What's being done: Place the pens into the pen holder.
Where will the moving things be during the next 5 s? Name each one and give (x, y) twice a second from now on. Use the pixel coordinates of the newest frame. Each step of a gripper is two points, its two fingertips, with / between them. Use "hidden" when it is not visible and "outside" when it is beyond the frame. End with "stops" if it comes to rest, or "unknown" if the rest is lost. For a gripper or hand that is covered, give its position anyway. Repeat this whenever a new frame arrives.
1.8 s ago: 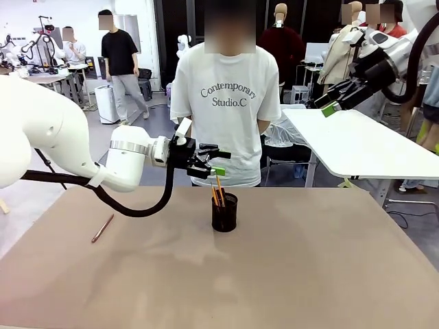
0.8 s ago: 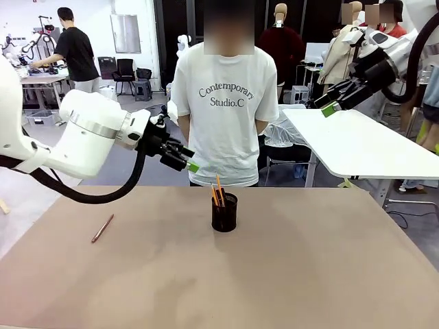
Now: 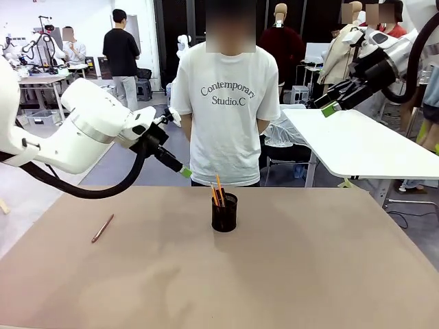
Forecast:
robot's left gripper: (189, 175)/(180, 166) (178, 183)/(168, 173) (136, 204)/(117, 193) (119, 209)/(95, 201) (119, 209)/(95, 201) (119, 212)/(96, 203) (115, 217)/(93, 210) (118, 220)/(97, 214) (119, 224)/(99, 218) (115, 223)/(103, 219) (110, 222)/(108, 221)

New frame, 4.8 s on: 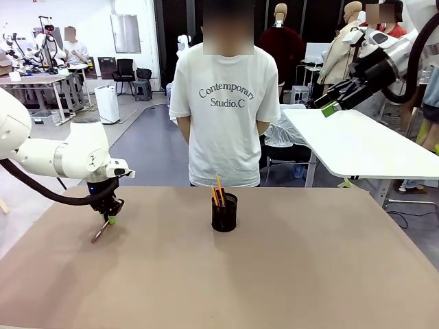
rose-gold pen: (103, 228) (110, 220) (117, 211) (130, 191) (143, 170) (143, 172) (152, 162) (172, 165) (191, 169) (208, 171) (214, 170)
robot's left gripper: (112, 223)/(106, 221) (108, 222)/(106, 222) (125, 203)/(123, 203) (148, 181)/(147, 181) (147, 162)/(148, 161) (147, 164)/(148, 163) (154, 153)/(154, 152) (179, 168)/(180, 167) (192, 167)/(194, 166) (211, 164)/(212, 162) (217, 163)/(219, 161)

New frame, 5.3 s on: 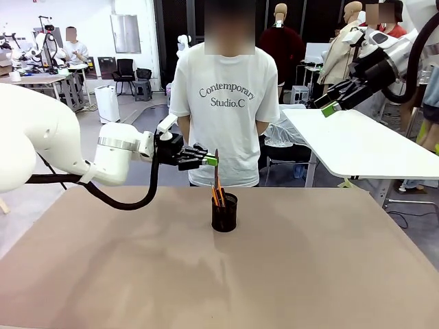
rose-gold pen: (217, 169) (221, 177) (222, 192) (218, 208) stops
robot's left gripper: (217, 163)/(218, 161) (221, 172)/(223, 171) (224, 177)/(227, 173) (219, 181)/(228, 169) (214, 184)/(227, 168) (214, 185)/(227, 168) (207, 178)/(219, 162) (175, 161)/(183, 149) (167, 134)/(166, 128) (146, 131)/(146, 122) (139, 128)/(140, 116)

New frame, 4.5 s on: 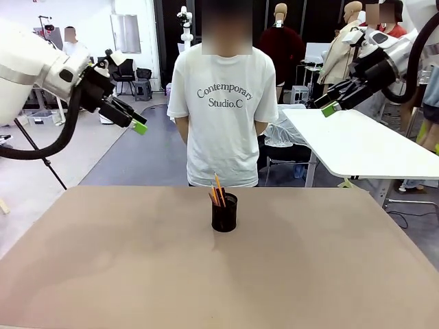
robot's left gripper: (146, 131)/(146, 122) (139, 128)/(140, 116) stops

